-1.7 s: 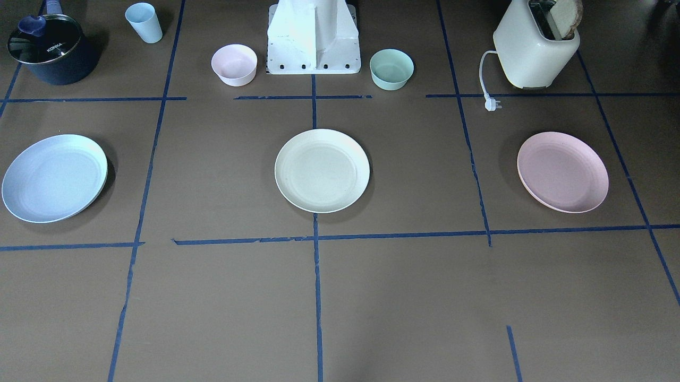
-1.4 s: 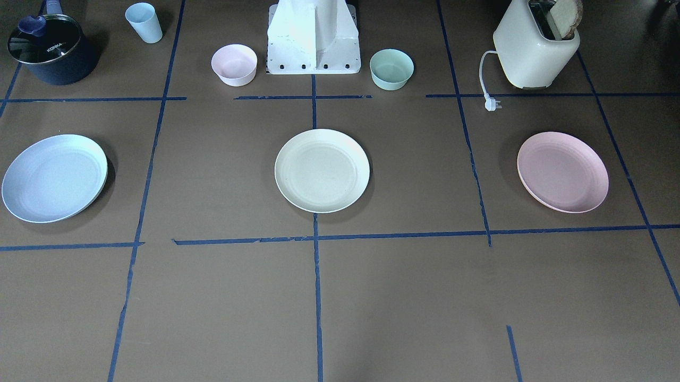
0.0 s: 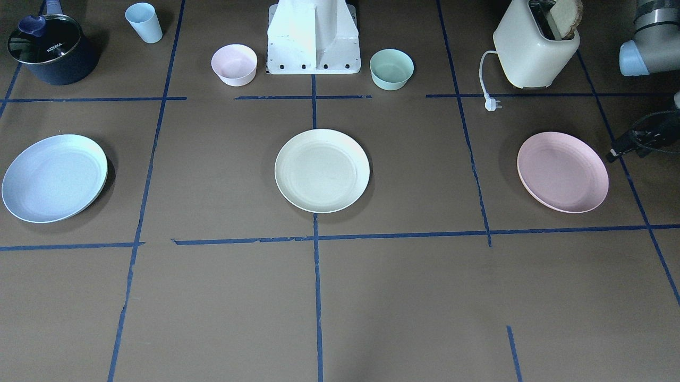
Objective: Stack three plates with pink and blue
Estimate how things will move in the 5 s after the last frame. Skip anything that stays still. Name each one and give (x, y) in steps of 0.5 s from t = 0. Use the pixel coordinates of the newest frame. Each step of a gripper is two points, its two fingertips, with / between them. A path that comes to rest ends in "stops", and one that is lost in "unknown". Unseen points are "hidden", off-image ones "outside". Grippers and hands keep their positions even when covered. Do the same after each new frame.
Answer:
pink plate: (562, 172) (562, 172) (562, 172) (569, 170) (575, 168) (565, 167) (497, 170) (428, 173) (365, 175) (338, 165) (323, 161)
robot's left gripper: (638, 156)/(609, 161) (621, 161)/(592, 166) (613, 162)/(586, 167) (597, 167)/(591, 168) (598, 161)/(596, 161) (619, 159)/(618, 159) (582, 169)/(581, 169) (489, 164)/(488, 164) (404, 156)/(403, 156) (370, 145)/(368, 145) (365, 140)/(356, 143)
robot's right gripper: outside outside outside outside outside outside outside outside (11, 181)/outside (29, 190)/outside (29, 188)/outside

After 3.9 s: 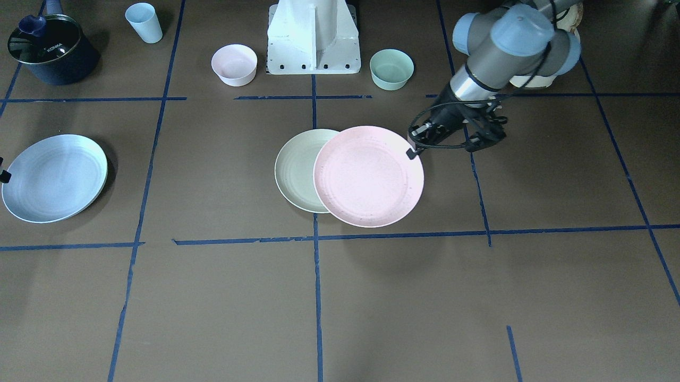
pink plate: (369, 176) (342, 167) (323, 161) (323, 164) stops
light blue plate: (54, 178) (54, 178) (54, 178) (54, 178) (54, 178) (54, 178) (55, 177) (55, 175) (86, 185) (129, 199) (175, 208)
robot's left gripper: (414, 157)/(412, 158) (371, 146)/(370, 146) (364, 141)/(359, 143) (381, 138)/(352, 145) (408, 147)/(379, 154) (415, 147)/(386, 154) (419, 146)/(390, 153) (422, 147)/(393, 154) (427, 149)/(398, 156) (451, 151)/(419, 157) (508, 151)/(470, 152)
robot's right gripper: (8, 179)/outside (28, 190)/outside (29, 188)/outside (27, 187)/outside (26, 178)/outside (32, 175)/outside (27, 176)/(14, 176) (18, 174)/(15, 175) (10, 173)/(9, 173) (39, 191)/(38, 192) (136, 204)/(134, 204)

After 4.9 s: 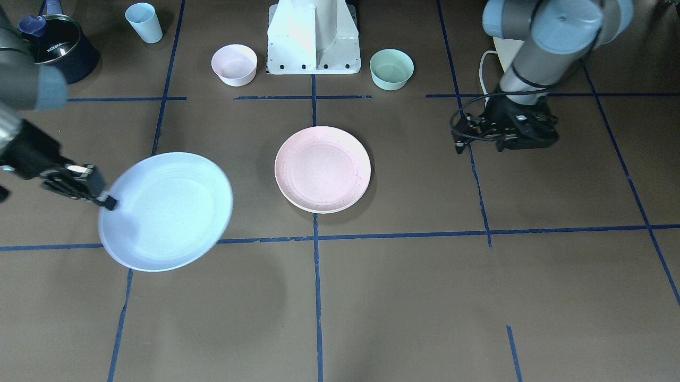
light blue plate: (166, 211) (225, 191) (283, 171) (317, 162) (321, 167) stops
robot's left gripper: (497, 150)/(460, 152) (549, 153)/(510, 153) (596, 157)/(556, 155) (637, 165)/(597, 161) (653, 169)/(613, 164) (659, 169)/(618, 164) outside/(652, 155) outside outside stops
robot's right gripper: (115, 206)/(114, 206) (223, 181)/(221, 182) (264, 161)/(262, 162) (272, 158)/(270, 158) (276, 157)/(273, 157) (286, 153)/(257, 158) (205, 164)/(162, 169) (82, 169)/(33, 180) outside outside outside

